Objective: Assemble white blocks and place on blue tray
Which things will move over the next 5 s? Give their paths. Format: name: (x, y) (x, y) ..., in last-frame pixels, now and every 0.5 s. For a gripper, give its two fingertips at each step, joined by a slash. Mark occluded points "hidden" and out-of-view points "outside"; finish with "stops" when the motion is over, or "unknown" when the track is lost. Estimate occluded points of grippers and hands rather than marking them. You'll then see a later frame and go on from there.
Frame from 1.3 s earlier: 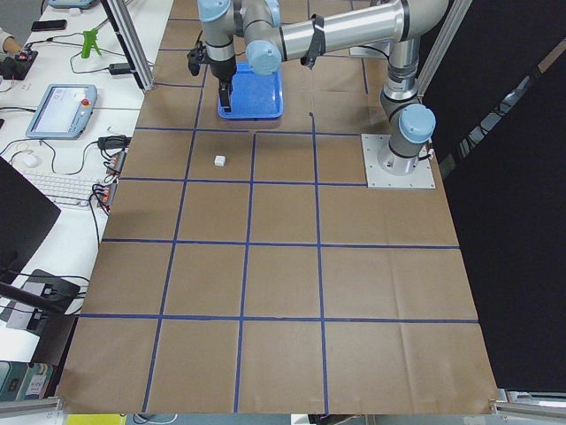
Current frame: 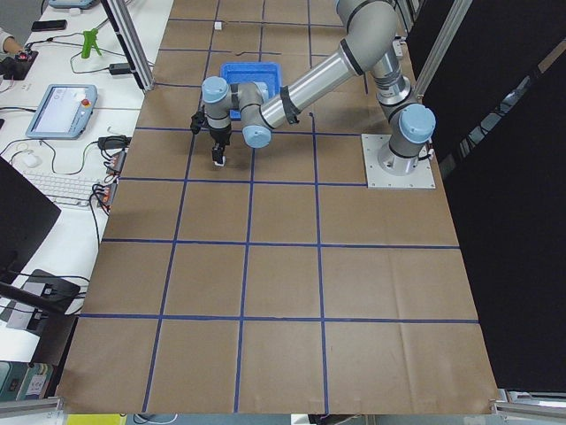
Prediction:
white block: (219, 160) (218, 157) (218, 153) (217, 150) (230, 114) (242, 91) (247, 92) (253, 92) stops
right gripper: (218, 165)/(220, 158) (217, 161)/(220, 154) (216, 157)/(219, 151) (215, 153)/(218, 147) (228, 117)/(233, 112) (238, 93)/(245, 89) (243, 93)/(252, 91) (248, 93)/(258, 92) (251, 88)/(264, 88) (252, 75)/(268, 74) (252, 61)/(273, 60)
left gripper: outside outside outside (210, 13)/(230, 13) (210, 20)/(229, 20) (210, 23)/(227, 23) (210, 20)/(224, 20) (210, 18)/(221, 18) (212, 17)/(221, 17) (217, 20)/(226, 20) (221, 24)/(231, 24)

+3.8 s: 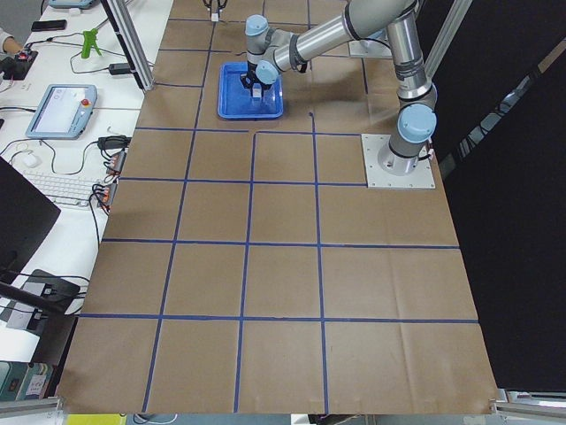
white block: (215, 17) (220, 20) (224, 23) (230, 32) (239, 49) (247, 67) (254, 80) (255, 83) (257, 87) stops
right gripper: (251, 93)/(263, 93) (251, 79)/(267, 79) (252, 66)/(271, 64) (253, 56)/(273, 54) (256, 56)/(269, 51) (260, 55)/(265, 48) (261, 56)/(261, 47) (260, 59)/(260, 51) (258, 63)/(258, 54) stops
left gripper: (210, 16)/(219, 16) (215, 19)/(224, 19) (220, 23)/(229, 23) (226, 31)/(235, 31) (234, 48)/(244, 48) (242, 65)/(253, 66) (248, 78)/(259, 79) (250, 82)/(261, 82) (252, 85)/(263, 86) stops

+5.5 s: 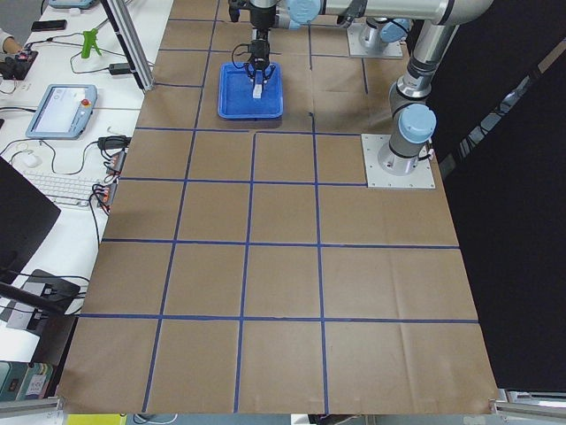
left gripper: (253, 86)/(264, 87) (253, 86)/(264, 87) (253, 86)/(264, 87) (253, 86)/(264, 87) (252, 86)/(264, 87) (249, 82)/(263, 83) (239, 70)/(260, 73) outside outside outside outside

